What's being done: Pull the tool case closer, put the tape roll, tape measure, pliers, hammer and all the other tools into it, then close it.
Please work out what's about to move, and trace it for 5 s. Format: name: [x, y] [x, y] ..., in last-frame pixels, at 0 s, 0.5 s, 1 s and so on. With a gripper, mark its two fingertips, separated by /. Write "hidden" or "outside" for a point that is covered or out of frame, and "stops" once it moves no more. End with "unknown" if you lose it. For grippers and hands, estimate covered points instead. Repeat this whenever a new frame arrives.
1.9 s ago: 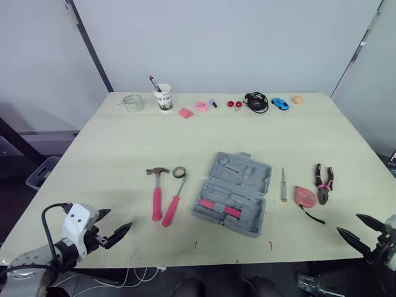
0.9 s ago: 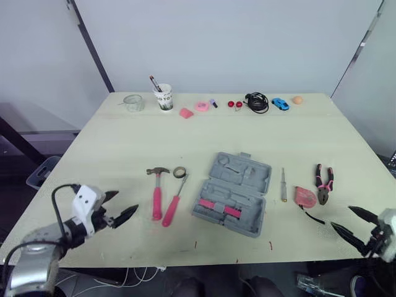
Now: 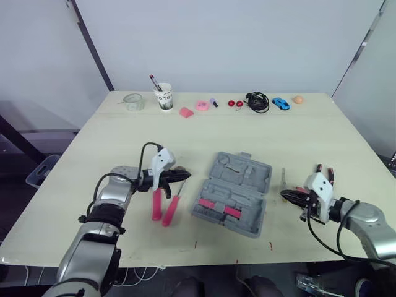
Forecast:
grey plastic tool case: [233, 194] [233, 194] [233, 194] [233, 194] [235, 195] [235, 197] [236, 201] [234, 207] [233, 216] [233, 223] [234, 230]
left gripper: [191, 174]/[191, 176] [200, 179]/[200, 181] [205, 177]/[205, 179] [209, 176]/[209, 178] [211, 178]/[211, 180] [211, 183]/[211, 185] [210, 190]/[210, 191] [207, 197]/[207, 199] [204, 206]/[204, 207] [203, 213]/[203, 215] [203, 220]/[203, 222]
right gripper: [280, 192]/[280, 194] [269, 197]/[269, 199] [266, 195]/[266, 197] [264, 194]/[264, 196] [263, 195]/[263, 197] [263, 197]/[263, 199] [264, 200]/[264, 202] [263, 205]/[263, 207] [261, 210]/[261, 212] [262, 214]/[262, 216] [263, 220]/[263, 222]

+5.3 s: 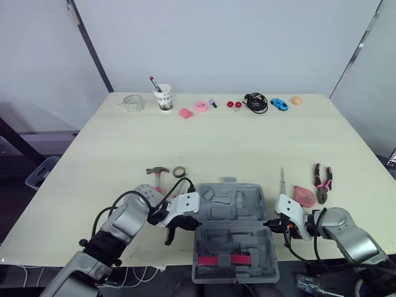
left gripper: [202, 223]/[202, 225] [201, 225]/[201, 226] [201, 225]/[201, 226] [201, 225]/[201, 226] [201, 225]/[201, 226] [200, 225]/[200, 227] [173, 219]/[180, 224] [145, 213]/[159, 220] [117, 207]/[139, 217] [133, 191]/[144, 210] [148, 176]/[149, 203]
right gripper: [263, 223]/[263, 225] [262, 225]/[262, 227] [262, 225]/[262, 227] [262, 224]/[262, 226] [262, 223]/[262, 225] [261, 223]/[261, 225] [292, 220]/[287, 224] [322, 216]/[312, 222] [353, 213]/[338, 220] [325, 195]/[312, 209] [296, 177]/[286, 199]

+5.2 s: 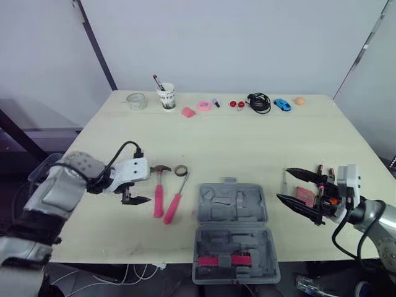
black tape roll: [179, 172] [179, 172] [179, 172] hidden [176, 165] [200, 176] [208, 188] [210, 194] stops
left gripper: [155, 170]/[152, 200] [168, 167]/[166, 185] [178, 167]/[174, 183] [183, 167]/[178, 180] [179, 162]/[174, 172] [203, 172]/[200, 182] [211, 184]/[208, 195] [211, 191]/[209, 201] [212, 188]/[208, 200] [213, 185]/[207, 200] [213, 178]/[211, 192]
right gripper: [285, 170]/[276, 194] [284, 170]/[276, 196] [287, 171]/[280, 198] [289, 173]/[282, 202] [287, 176]/[281, 206] [290, 178]/[285, 207] [292, 180]/[287, 209] [293, 182]/[287, 211] stops

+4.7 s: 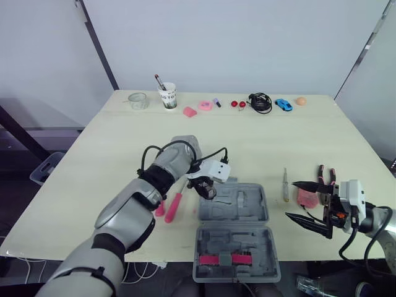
left gripper: [213, 183]/[208, 199] [213, 175]/[213, 187] [213, 179]/[213, 185] [213, 181]/[214, 185] [214, 181]/[215, 188] [214, 184]/[215, 191] [215, 189]/[214, 197] [174, 195]/[179, 203] [134, 200]/[145, 209] [120, 216]/[140, 228] [147, 198]/[162, 218]
right gripper: [291, 183]/[285, 213] [291, 183]/[283, 212] [290, 184]/[282, 213] [289, 184]/[281, 213] [289, 184]/[280, 213] [289, 184]/[280, 212] [288, 185]/[278, 213] [310, 193]/[295, 215] [332, 202]/[312, 217] [341, 220]/[321, 233] [330, 207]/[308, 215]

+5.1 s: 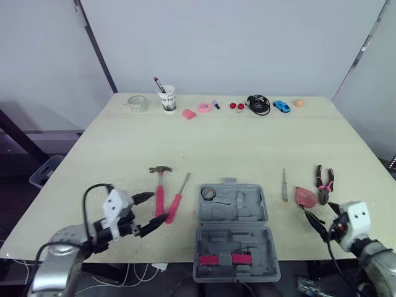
pink tape measure: [305, 197] [304, 197] [303, 196] [300, 200] [295, 209] [293, 217] [293, 217] [293, 217] [290, 215] stops
left gripper: [155, 193]/[168, 214] [173, 189]/[183, 214] [191, 184]/[197, 214] [202, 184]/[205, 217] [204, 189]/[204, 224] [207, 192]/[205, 229] [206, 192]/[204, 229] [205, 192]/[203, 229] [205, 191]/[203, 228] stops
right gripper: [327, 202]/[304, 210] [317, 204]/[302, 209] [307, 206]/[300, 208] [296, 213]/[294, 214] [288, 226]/[286, 230] [287, 235]/[284, 244] [295, 229]/[284, 239] [302, 223]/[284, 234] [300, 224]/[281, 231] [292, 225]/[286, 227] [292, 233]/[290, 234]

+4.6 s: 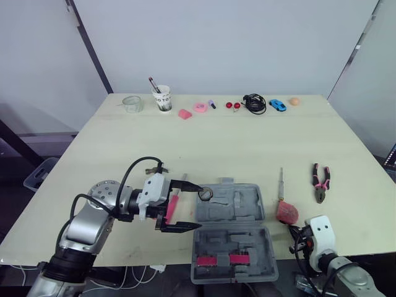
pink tape measure: [287, 213] [289, 215] [289, 230] [291, 230] [291, 230] [291, 230] [291, 230] [291, 230] [290, 230] [290, 227] [277, 203]
left gripper: [204, 189]/[202, 225] [204, 190]/[202, 226] [206, 194]/[204, 230] [207, 193]/[203, 231] [209, 195]/[204, 234] [208, 194]/[204, 233] [207, 191]/[203, 230] [207, 190]/[203, 228] [207, 190]/[203, 228] [206, 191]/[202, 229] [198, 184]/[201, 219]
right gripper: [290, 225]/[288, 226] [293, 235]/[291, 236] [285, 251]/[281, 259] [306, 227]/[299, 255] [292, 214]/[292, 245] [289, 215]/[289, 244] [290, 216]/[291, 244] [288, 218]/[289, 244] [287, 218]/[289, 243] [288, 216]/[288, 240] [275, 193]/[276, 215]

